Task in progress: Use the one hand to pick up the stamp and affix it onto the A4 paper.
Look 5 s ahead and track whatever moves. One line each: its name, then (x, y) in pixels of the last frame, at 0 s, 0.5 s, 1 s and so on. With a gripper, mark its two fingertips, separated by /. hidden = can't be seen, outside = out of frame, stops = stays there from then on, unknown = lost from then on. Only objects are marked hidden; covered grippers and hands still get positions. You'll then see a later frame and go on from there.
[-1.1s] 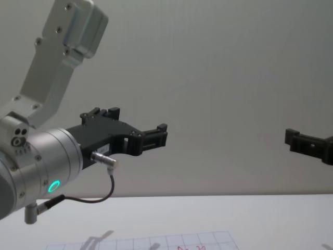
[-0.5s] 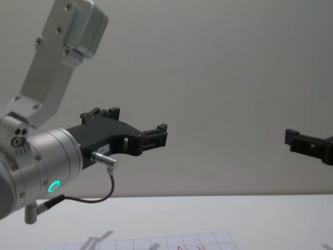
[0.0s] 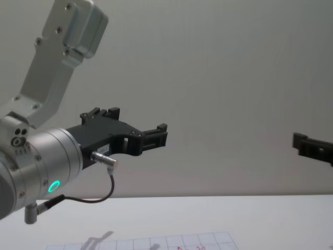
right gripper: (297, 140)/(332, 127) outside outside outside outside outside outside outside outside (248, 215)/(261, 208) outside

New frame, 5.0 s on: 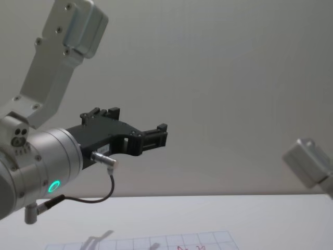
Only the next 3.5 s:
wooden stamp: hidden hidden (216, 225) (266, 188) (312, 187) hidden hidden hidden
right gripper: outside outside (218, 228)/(232, 225) (266, 194)/(281, 188) (312, 193)/(326, 187) outside outside outside

